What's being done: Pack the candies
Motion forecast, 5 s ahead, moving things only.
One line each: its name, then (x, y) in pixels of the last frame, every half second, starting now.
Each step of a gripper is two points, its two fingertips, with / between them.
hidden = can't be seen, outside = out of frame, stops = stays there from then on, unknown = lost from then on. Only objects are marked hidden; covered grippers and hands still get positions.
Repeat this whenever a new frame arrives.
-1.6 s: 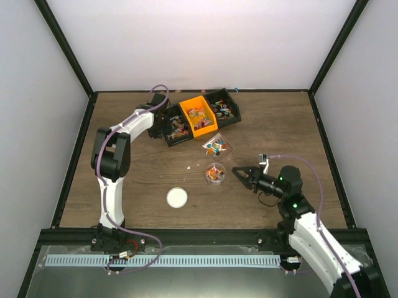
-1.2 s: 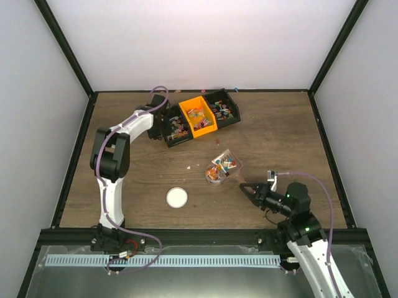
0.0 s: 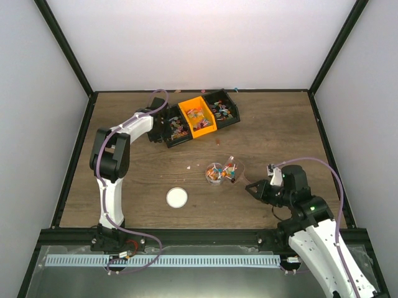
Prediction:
translucent brown scoop: (235, 170) (236, 170) (236, 170) (236, 169) (233, 167) (245, 147) (257, 133) (255, 142) stops
robot's left gripper: (162, 139)/(168, 137) (162, 139)/(168, 137) (162, 139)/(168, 137) (162, 139)/(168, 137) (162, 139)/(168, 137) (161, 138)/(163, 138) (159, 139)/(161, 138) (158, 133)/(164, 132) (152, 130)/(164, 128) (136, 135)/(152, 125) (131, 142)/(146, 132)
robot's right gripper: (247, 188)/(248, 188) (249, 185)/(251, 186) (250, 184)/(251, 184) (246, 182)/(248, 182) (239, 178)/(241, 178) (240, 152)/(241, 153) (263, 150)/(263, 151) (261, 142)/(261, 153) (260, 152)/(268, 165) (202, 161)/(216, 164) (179, 184)/(189, 181)

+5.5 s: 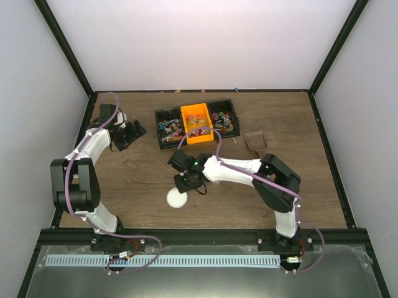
round jar lid: (177, 197) (177, 196) (177, 190) (187, 177) (207, 170) (210, 171) (211, 171) (212, 170) (215, 169) (221, 169) (221, 170)
robot's left gripper: (131, 142)/(146, 131) (131, 142)/(146, 131) (133, 141)/(147, 131) (143, 139)/(155, 126) (176, 141)/(189, 134) (183, 155)/(198, 150) (182, 174)/(197, 175) (190, 171)/(205, 171) (197, 169)/(212, 170) (205, 170)/(220, 171) (207, 171)/(223, 173)
robot's right gripper: (178, 188)/(187, 185) (183, 192)/(186, 191) (185, 187)/(186, 187) (202, 164)/(203, 164) (218, 170)/(219, 170) (219, 173)/(223, 173) (218, 173)/(223, 173) (217, 172)/(223, 172) (219, 168)/(224, 168) (225, 169)/(230, 170) (228, 174)/(233, 175)

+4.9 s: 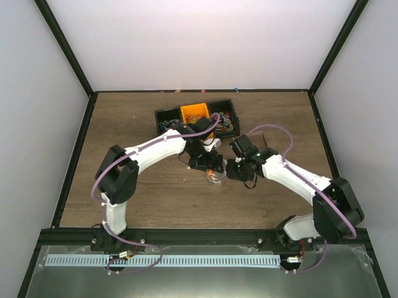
round jar lid: (221, 169) (219, 172) (217, 173) (214, 174) (213, 174) (213, 175) (213, 176) (213, 178) (213, 178) (209, 176) (206, 175)
clear candy jar: (216, 175) (216, 175) (216, 175) (214, 176) (213, 176) (212, 175) (212, 175) (211, 174) (211, 174) (209, 174) (207, 174)
robot's left gripper: (207, 171)/(222, 172) (210, 171)/(225, 173) (207, 171)/(223, 173) (204, 170)/(219, 173) (201, 169)/(217, 173) (192, 164)/(209, 168) (186, 168)/(202, 171) (186, 166)/(202, 169) (185, 164)/(202, 167) (180, 164)/(197, 165) (177, 165)/(194, 167)
robot's right gripper: (227, 174)/(233, 175) (231, 175)/(236, 176) (231, 175)/(236, 176) (229, 174)/(234, 174) (228, 173)/(233, 174) (227, 176)/(233, 177) (226, 176)/(232, 177) (228, 177)/(234, 178) (228, 193)/(235, 195) (216, 191)/(223, 193) (213, 186)/(220, 189)

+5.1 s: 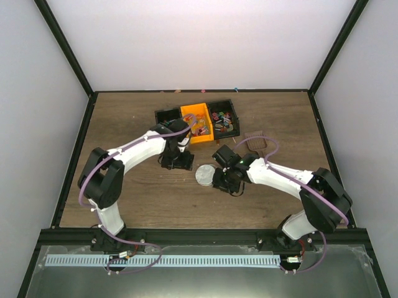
robot's left gripper: (175, 168)/(191, 170) (169, 182)/(186, 184) (180, 185)/(196, 187) (182, 181)/(198, 184) (178, 181)/(194, 183) (174, 180)/(191, 183) (173, 179)/(190, 182) (173, 180)/(189, 182) (173, 179)/(190, 183) (174, 176)/(194, 180) (172, 159)/(192, 164)
robot's right gripper: (213, 186)/(220, 189) (216, 184)/(223, 187) (228, 170)/(235, 173) (226, 170)/(232, 173) (220, 164)/(225, 166) (213, 163)/(216, 164) (212, 163)/(215, 165) (210, 161)/(213, 162) (211, 164)/(215, 165) (211, 161)/(215, 163) (226, 136)/(237, 141)

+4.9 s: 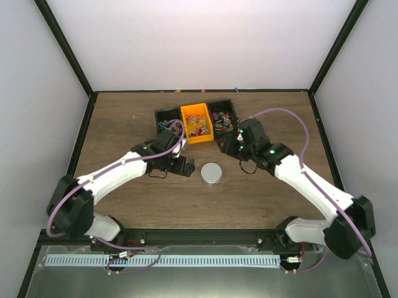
round jar lid: (211, 173) (211, 173) (211, 173) (211, 173) (214, 172) (217, 171) (220, 169) (221, 169) (219, 171) stops
clear candy jar: (211, 174) (211, 174) (211, 174) (211, 174) (214, 174) (217, 173) (220, 171) (221, 171) (219, 172) stops
robot's left gripper: (175, 165)/(195, 170) (170, 153)/(188, 165) (181, 173)/(194, 191) (197, 174)/(206, 190) (205, 172)/(213, 186) (210, 170)/(218, 184) (214, 167)/(222, 183) (216, 167)/(224, 182) (212, 170)/(220, 185) stops
robot's right gripper: (219, 143)/(227, 147) (231, 146)/(244, 151) (234, 149)/(246, 154) (232, 151)/(244, 155) (232, 151)/(244, 154) (228, 153)/(242, 155) (228, 154)/(241, 156) (228, 155)/(240, 157) (227, 163)/(232, 164) (225, 165)/(227, 165) (224, 168)/(225, 168)

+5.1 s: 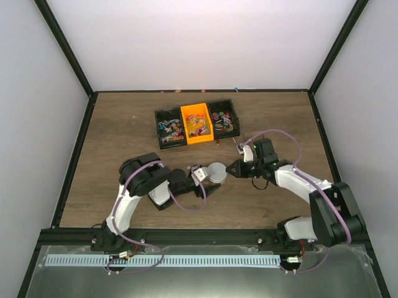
round jar lid: (216, 172) (216, 170) (215, 172) (214, 174) (213, 176) (213, 177) (211, 178) (210, 179) (210, 180) (211, 181) (213, 178)
clear candy jar: (216, 174) (216, 172) (215, 174) (214, 176) (213, 178) (213, 179) (211, 180) (210, 181) (210, 182) (211, 183) (213, 179)
robot's left gripper: (212, 170)/(220, 185) (212, 168)/(220, 183) (209, 172)/(217, 187) (209, 172)/(217, 187) (208, 173)/(216, 188) (209, 172)/(217, 187) (205, 177)/(213, 192) stops
robot's right gripper: (226, 171)/(226, 171) (226, 177)/(229, 178) (221, 159)/(224, 159) (218, 166)/(220, 166) (219, 168)/(220, 168) (223, 189)/(223, 189) (220, 171)/(223, 171) (212, 166)/(215, 165) (214, 171)/(215, 171) (220, 178)/(220, 178) (222, 188)/(223, 188)

